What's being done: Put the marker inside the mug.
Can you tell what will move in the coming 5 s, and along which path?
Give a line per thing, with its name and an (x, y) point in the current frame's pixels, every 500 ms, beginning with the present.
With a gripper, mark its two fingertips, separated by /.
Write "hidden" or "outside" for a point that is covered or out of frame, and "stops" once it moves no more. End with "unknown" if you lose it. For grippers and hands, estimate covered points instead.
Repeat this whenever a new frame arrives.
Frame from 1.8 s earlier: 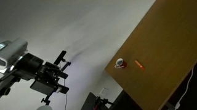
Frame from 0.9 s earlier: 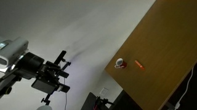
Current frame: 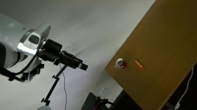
gripper: (87, 67)/(82, 62) (97, 57)/(90, 58) (106, 54)/(96, 60) (110, 55)/(100, 64) (110, 56)/(101, 65) (109, 57)/(102, 67) (110, 62)/(105, 72) (115, 63)/(110, 72) (119, 64)/(113, 73) (124, 65)/(119, 72) (128, 66)/(123, 73)

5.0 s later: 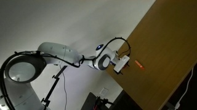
gripper: (128, 66)/(123, 73) (129, 66)/(123, 74) (129, 66)/(124, 74) (132, 65)/(127, 72) (135, 64)/(129, 71) (137, 62)/(132, 69) (140, 62)/(135, 68) (142, 62)/(136, 68) (142, 63)/(139, 66) (141, 63)/(140, 64) (141, 62)/(140, 64)

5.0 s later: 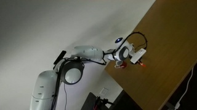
orange marker: (140, 63) (135, 63) (131, 62) (128, 62) (125, 62) (122, 63) (119, 64) (116, 64) (115, 63) stops
gripper: (141, 62)/(140, 64) (137, 62)/(136, 63) (132, 62)/(131, 64) (128, 62)/(127, 63) (127, 61)/(126, 62) (123, 62)/(123, 63) (119, 64)/(119, 65) (117, 64)/(116, 65) (116, 62)/(115, 64) stops

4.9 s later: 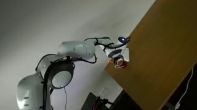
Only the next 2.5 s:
orange marker: (115, 62) (114, 62) (114, 62) (115, 62) (118, 64) (121, 65)
gripper: (115, 62)/(114, 63) (113, 60)/(113, 62) (113, 60)/(113, 61) (114, 60)/(114, 62) (114, 58)/(113, 63) (110, 54)/(110, 61)

